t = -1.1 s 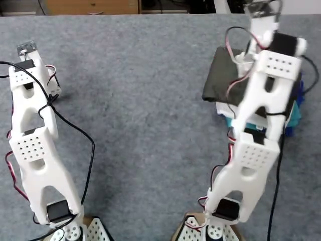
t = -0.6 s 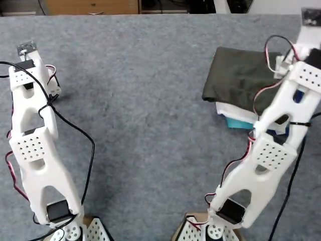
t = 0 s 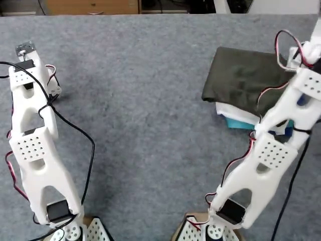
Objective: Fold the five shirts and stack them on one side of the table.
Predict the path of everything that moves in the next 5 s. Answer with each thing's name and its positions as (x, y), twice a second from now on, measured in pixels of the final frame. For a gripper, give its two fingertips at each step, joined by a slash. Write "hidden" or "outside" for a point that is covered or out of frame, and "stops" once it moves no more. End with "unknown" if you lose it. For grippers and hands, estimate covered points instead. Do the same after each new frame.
left gripper: (53, 97)/(47, 99) (64, 120)/(58, 122) (76, 142)/(69, 145) (79, 152)/(73, 155) (82, 162)/(76, 164) (83, 165)/(77, 167) (83, 166)/(77, 168) (83, 166)/(77, 168) (83, 166)/(77, 169) (82, 158)/(76, 161) (82, 156)/(76, 159)
right gripper: (295, 73)/(302, 77) (253, 84)/(259, 86) (210, 94)/(216, 95) (198, 120)/(204, 120) (186, 146)/(192, 146) (183, 150)/(189, 149) (185, 161)/(190, 160) (185, 164)/(191, 162) stops

